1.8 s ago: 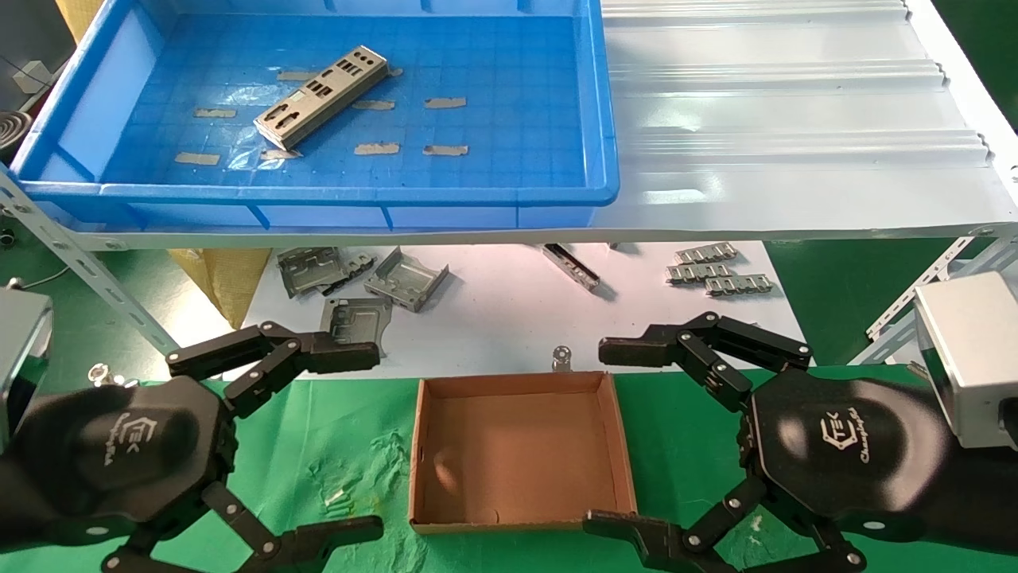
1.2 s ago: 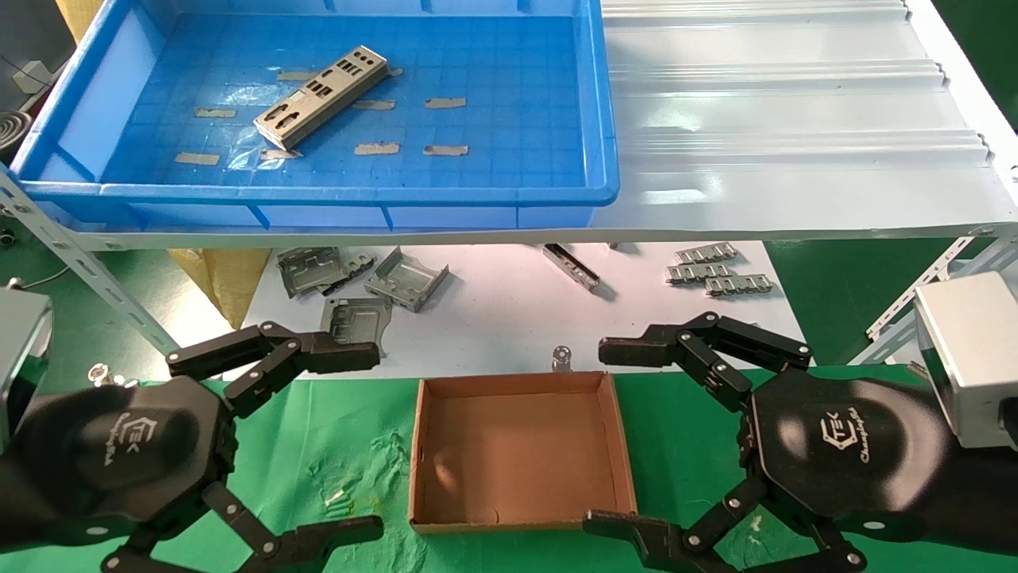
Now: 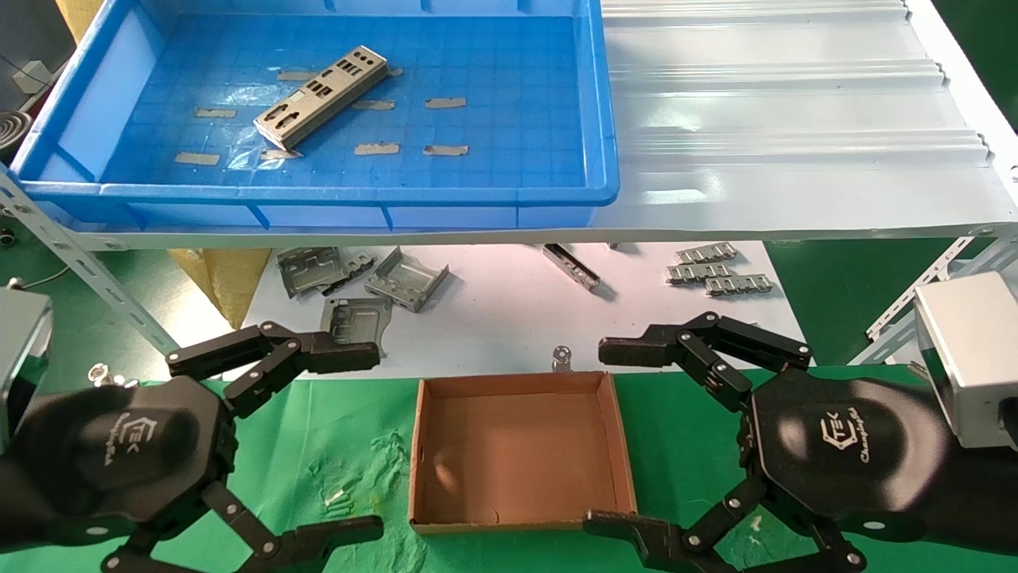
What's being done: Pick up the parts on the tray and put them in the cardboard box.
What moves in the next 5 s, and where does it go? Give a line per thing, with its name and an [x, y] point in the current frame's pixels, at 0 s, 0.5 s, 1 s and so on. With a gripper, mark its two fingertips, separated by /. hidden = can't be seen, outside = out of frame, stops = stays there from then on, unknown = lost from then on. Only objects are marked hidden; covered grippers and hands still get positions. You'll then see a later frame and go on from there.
robot's left gripper: [369, 511]/[368, 373] [369, 511]/[368, 373] [369, 511]/[368, 373] [369, 511]/[368, 373] [369, 511]/[368, 373] [369, 511]/[368, 373] [369, 511]/[368, 373] [370, 490]/[366, 357] [388, 273]/[362, 184] [406, 144]/[370, 74] [411, 122]/[373, 54]
robot's right gripper: [595, 530]/[599, 358] [595, 530]/[599, 358] [595, 530]/[599, 358] [595, 530]/[599, 358] [595, 529]/[598, 358] [586, 514]/[590, 367] [570, 475]/[574, 394] [565, 444]/[566, 420] [564, 436]/[565, 427] stops

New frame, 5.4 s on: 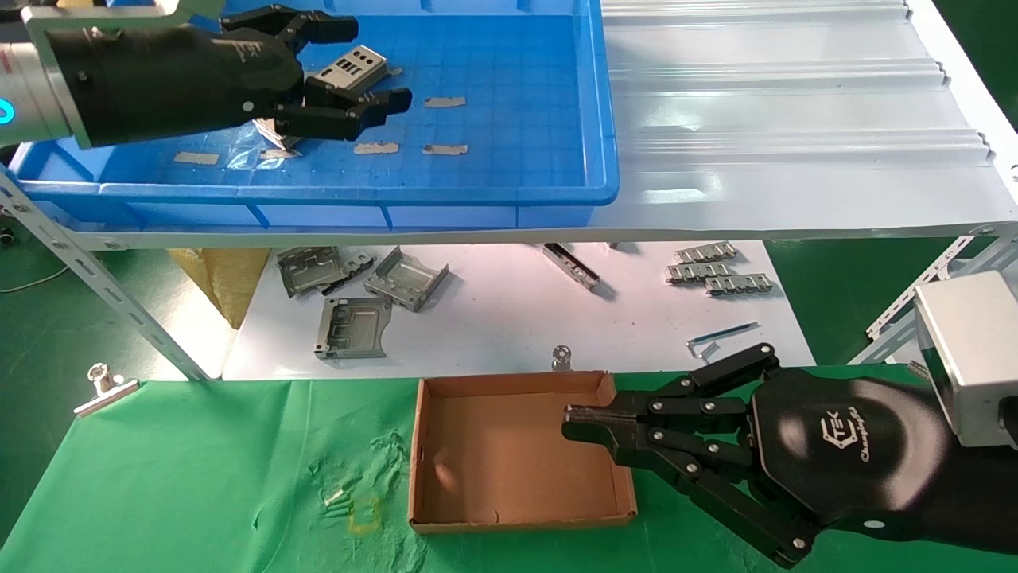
metal I/O shield plate: [321, 96] [321, 96] [321, 96] [321, 96] [321, 96] [321, 96] [328, 100] [334, 105] [326, 83] [320, 71] [322, 81]
metal I/O shield plate: [323, 99] [323, 99] [323, 99] [323, 99] [323, 99] [323, 99] [329, 103] [336, 108] [328, 87] [322, 76] [323, 86]
robot's left gripper: [406, 104]/[365, 40] [396, 96]/[352, 40] [379, 94]/[331, 48] [362, 82]/[309, 44] [364, 71]/[309, 37] [378, 87]/[327, 52] [390, 101]/[345, 69] [387, 97]/[356, 75] [373, 69]/[352, 54] [365, 42]/[344, 27] [374, 84]/[355, 70]

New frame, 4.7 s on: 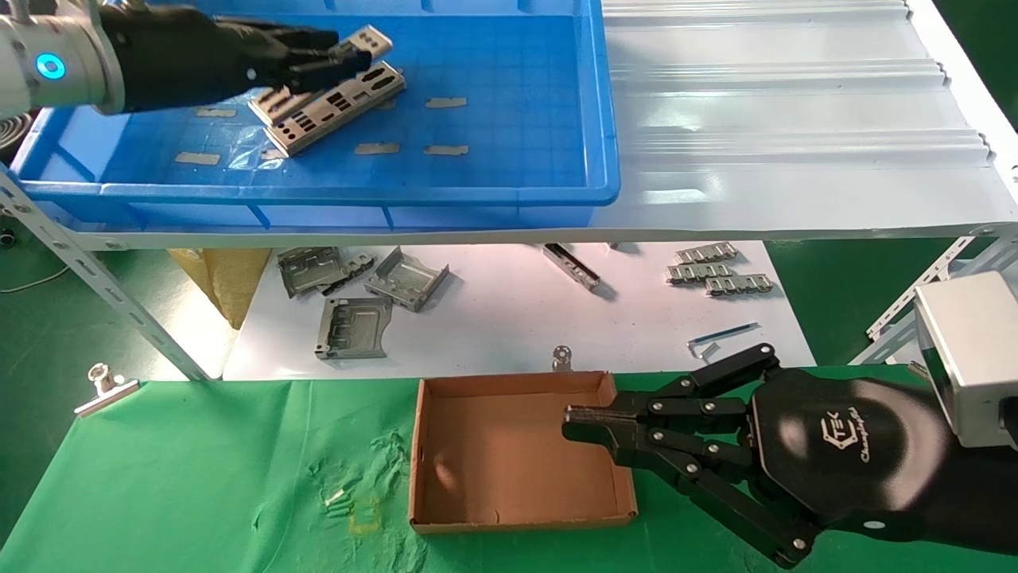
metal I/O shield plate: [320, 73] [323, 86] [326, 99] [326, 99] [323, 83] [342, 97] [403, 192] [463, 286] [483, 330] [503, 373] [519, 408]
metal I/O shield plate: [321, 78] [324, 91] [328, 103] stops
robot's left gripper: [368, 59]/[348, 44] [374, 87]/[354, 73] [375, 84]/[347, 65] [375, 85]/[344, 64] [370, 67]/[350, 52] [393, 32]/[374, 15] [464, 141]/[454, 114] [490, 282]/[487, 252] [517, 358]/[514, 328] [554, 409]/[549, 383] [557, 417]/[552, 391]
robot's right gripper: [565, 436]/[565, 427] [565, 436]/[565, 427] [565, 436]/[565, 427] [565, 436]/[565, 427] [565, 436]/[565, 427] [565, 436]/[565, 427] [565, 436]/[565, 427] [566, 452]/[568, 412] [574, 489]/[579, 383] [590, 522]/[595, 362] [595, 530]/[599, 357]

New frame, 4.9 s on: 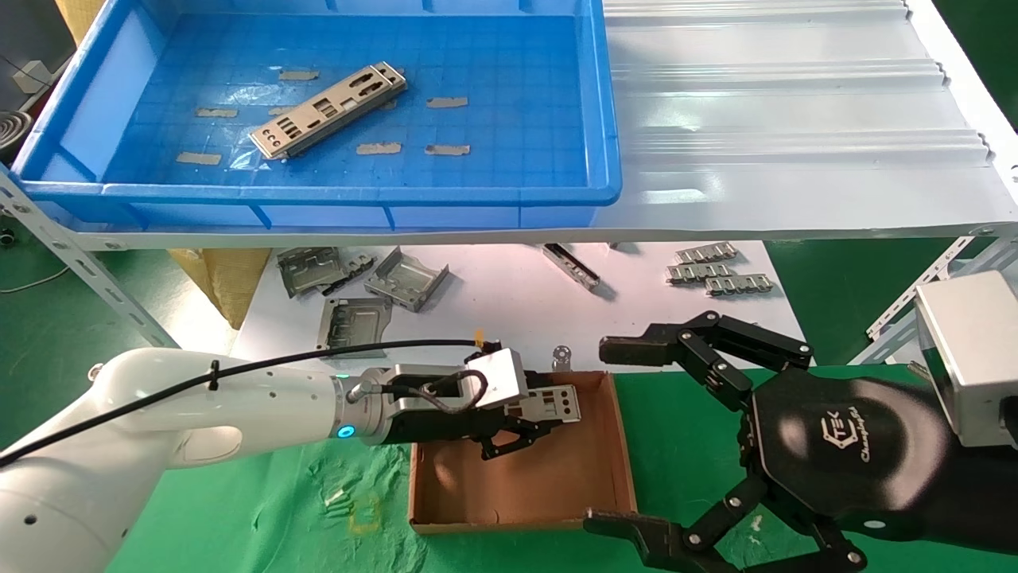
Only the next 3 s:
robot's left gripper: [557, 417]/[552, 392] [564, 424]/[556, 385] [577, 446]/[562, 381] [560, 438]/[542, 364] [515, 414]/[494, 337] [463, 414]/[444, 326] [407, 452]/[395, 341]

